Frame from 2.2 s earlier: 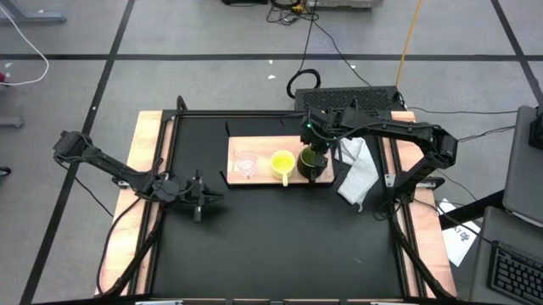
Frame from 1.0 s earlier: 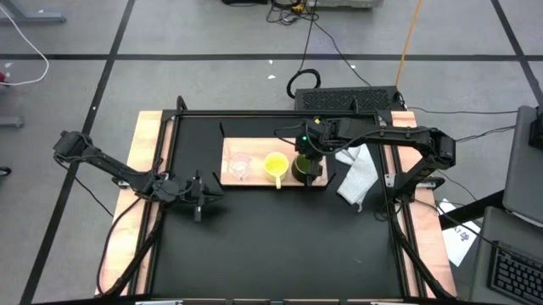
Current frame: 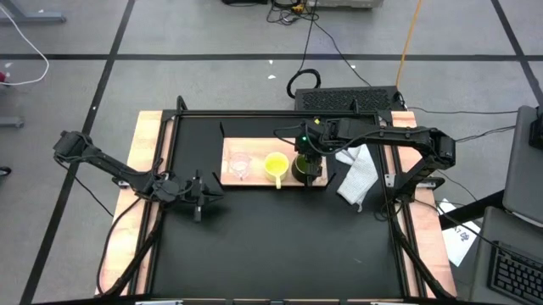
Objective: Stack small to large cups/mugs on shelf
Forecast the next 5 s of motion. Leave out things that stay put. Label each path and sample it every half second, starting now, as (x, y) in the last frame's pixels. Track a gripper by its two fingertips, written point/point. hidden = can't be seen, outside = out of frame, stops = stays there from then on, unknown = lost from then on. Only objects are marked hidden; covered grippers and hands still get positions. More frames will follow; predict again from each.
left gripper: (223, 196)/(223, 197) (223, 198)/(223, 200) (222, 200)/(222, 202) (221, 202)/(221, 205) (217, 209)/(216, 212) (212, 195)/(212, 197) (205, 184)/(205, 186) stops
right gripper: (307, 149)/(306, 160) (314, 154)/(314, 165) (321, 159)/(322, 169) (327, 164)/(329, 174) (330, 197)/(333, 204) (341, 200)/(342, 203) (344, 199)/(345, 202) (346, 196)/(347, 198) (343, 194)/(344, 197) (343, 184)/(343, 186) (342, 183)/(342, 185)

